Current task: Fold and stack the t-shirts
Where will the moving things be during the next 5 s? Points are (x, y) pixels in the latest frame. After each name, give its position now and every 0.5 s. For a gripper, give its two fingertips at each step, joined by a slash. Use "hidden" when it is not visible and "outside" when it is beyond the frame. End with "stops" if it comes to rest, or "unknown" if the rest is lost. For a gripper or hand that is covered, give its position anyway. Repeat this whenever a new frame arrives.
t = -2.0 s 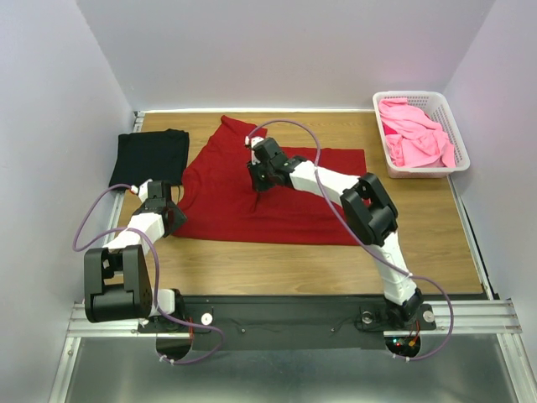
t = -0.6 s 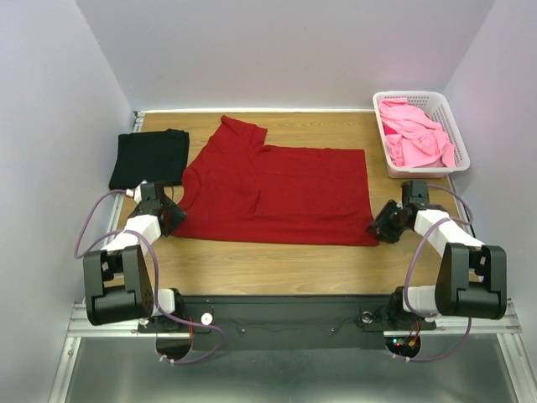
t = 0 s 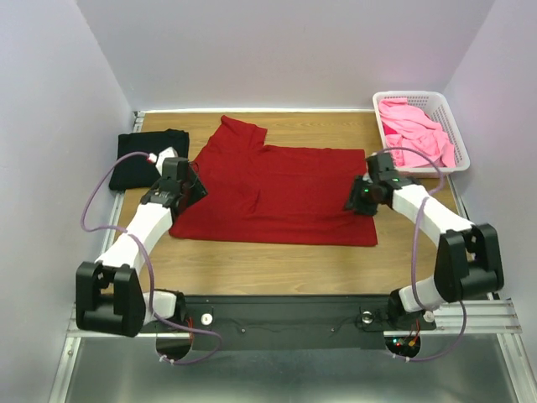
red t-shirt: (270, 191) (270, 191) (280, 201) stops
robot's left gripper: (187, 198)/(202, 190) (190, 221)/(204, 213) (191, 242)/(203, 231) (187, 167)/(204, 160) (198, 174)/(208, 171) (190, 190)/(200, 186) (176, 198)/(188, 192) (183, 152)/(202, 148) (196, 151)/(214, 152) (198, 146)/(216, 148) (200, 152)/(217, 154)
robot's right gripper: (343, 208)/(353, 212) (341, 225)/(350, 229) (367, 235)/(377, 242) (371, 167)/(383, 172) (361, 173)/(373, 178) (361, 165)/(373, 168) (354, 153)/(366, 153) (353, 148)/(364, 145) (358, 154)/(368, 151) (361, 154)/(369, 152) (363, 153)/(363, 153)

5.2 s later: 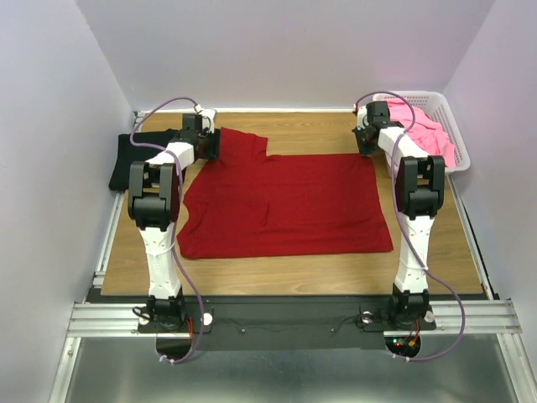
red t-shirt: (280, 201) (280, 201) (280, 200) (278, 199) (277, 200) (278, 203) (280, 204) (281, 205) (281, 208) (280, 212) (279, 215)
robot's left gripper: (203, 152)/(218, 153) (211, 156)/(213, 156) (210, 156)/(210, 156) (205, 150)/(205, 150) (198, 157)/(198, 157) (193, 162)/(193, 162) (193, 162)/(193, 162) (196, 163)/(196, 163) (194, 165)/(194, 165) (193, 176)/(193, 176) (193, 181)/(193, 181)
robot's right gripper: (363, 153)/(363, 153) (361, 153)/(361, 153) (361, 153)/(361, 153) (363, 147)/(363, 147) (366, 152)/(366, 151) (367, 151)/(368, 151) (374, 152)/(374, 152) (378, 150)/(378, 150) (378, 157)/(378, 157) (380, 161)/(380, 161) (380, 173)/(380, 173)

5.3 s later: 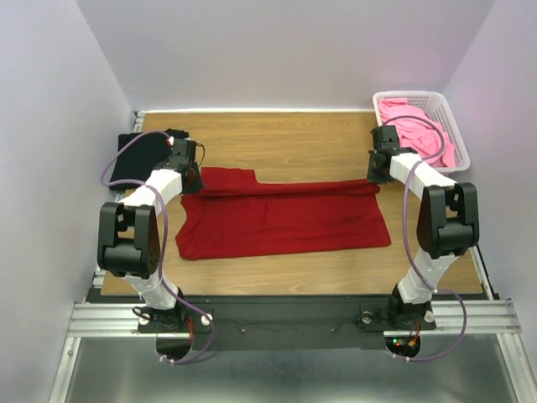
robot's left gripper: (193, 190)/(193, 190) (189, 198)/(199, 195) (182, 186)/(206, 180) (191, 167)/(213, 162) (195, 168)/(213, 165) (196, 169)/(213, 165) (197, 169)/(211, 166) (198, 169)/(212, 166) (200, 170)/(209, 168) (205, 169)/(205, 169) (200, 170)/(201, 170)
robot's right gripper: (378, 181)/(378, 181) (371, 184)/(379, 185) (355, 178)/(368, 180) (333, 172)/(345, 174) (278, 165)/(286, 165) (251, 170)/(257, 170) (246, 171)/(251, 171) (248, 172)/(248, 172) stops

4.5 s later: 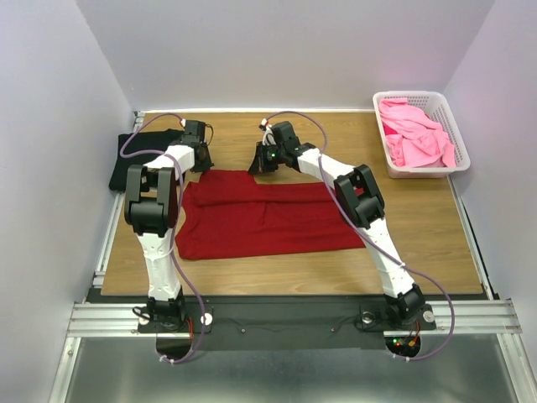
robot's left gripper: (205, 169)/(205, 169) (200, 170)/(200, 169) (204, 195)/(204, 195) (206, 221)/(207, 220) (209, 234)/(211, 234) (193, 215)/(213, 206) (198, 195)/(217, 188) (195, 199)/(214, 193) (193, 202)/(212, 195) (192, 207)/(211, 200) (236, 175)/(258, 179)
robot's right gripper: (248, 172)/(248, 172) (251, 173)/(251, 173) (258, 194)/(258, 194) (260, 210)/(260, 210) (264, 220)/(268, 220) (290, 191)/(301, 189) (286, 179)/(294, 178) (284, 194)/(290, 193) (289, 198)/(295, 197) (299, 216)/(305, 215) (339, 188)/(350, 188)

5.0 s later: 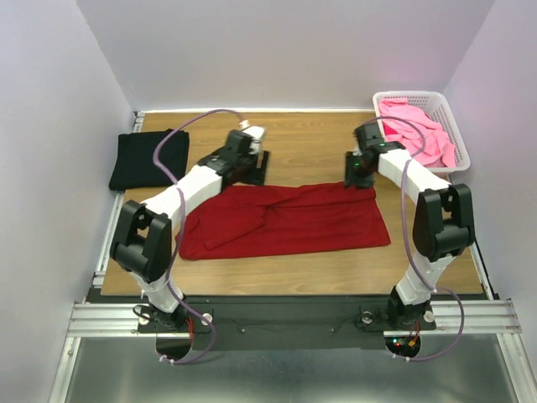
robot's left gripper: (245, 172)/(266, 178) (285, 193)/(299, 204) (299, 205)/(307, 214) (298, 217)/(306, 226) (294, 209)/(306, 219) (202, 178)/(216, 174) (190, 199)/(200, 194) (193, 193)/(211, 185) (191, 215)/(211, 204) (175, 216)/(196, 204) (175, 212)/(196, 201)
robot's right gripper: (344, 186)/(355, 187) (356, 182)/(372, 184) (357, 181)/(373, 184) (354, 178)/(368, 181) (349, 187)/(361, 190) (344, 181)/(355, 184) (352, 187)/(361, 191) (350, 181)/(361, 185) (270, 185)/(279, 181) (228, 214)/(236, 207) (230, 218)/(237, 213)

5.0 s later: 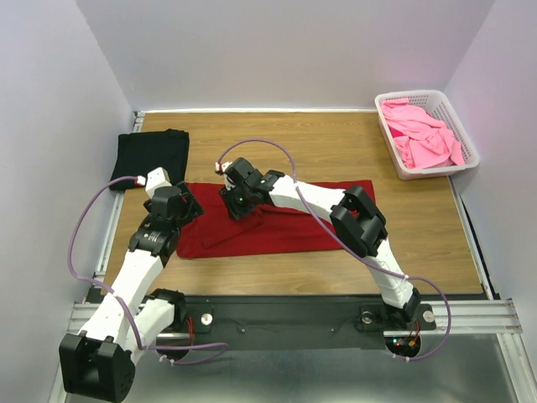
red t-shirt: (279, 218) (279, 218) (279, 218) (279, 218) (279, 218) (279, 218) (283, 214) (284, 207) (275, 209) stops
robot's left gripper: (175, 212)/(196, 201) (175, 210)/(197, 199) (175, 210)/(197, 199) (178, 212)/(199, 201) (201, 207)/(222, 198) (211, 201)/(230, 192) (218, 180)/(236, 174) (241, 145)/(258, 141) (247, 136)/(263, 131) (236, 121)/(255, 116) (230, 170)/(247, 167)
robot's right gripper: (230, 218)/(237, 213) (234, 224)/(241, 219) (234, 230)/(241, 225) (247, 235)/(255, 230) (335, 185)/(352, 186) (348, 199)/(364, 202) (351, 212)/(367, 216) (330, 239)/(346, 241) (311, 268)/(328, 267) (322, 239)/(336, 235) (324, 253)/(334, 249)

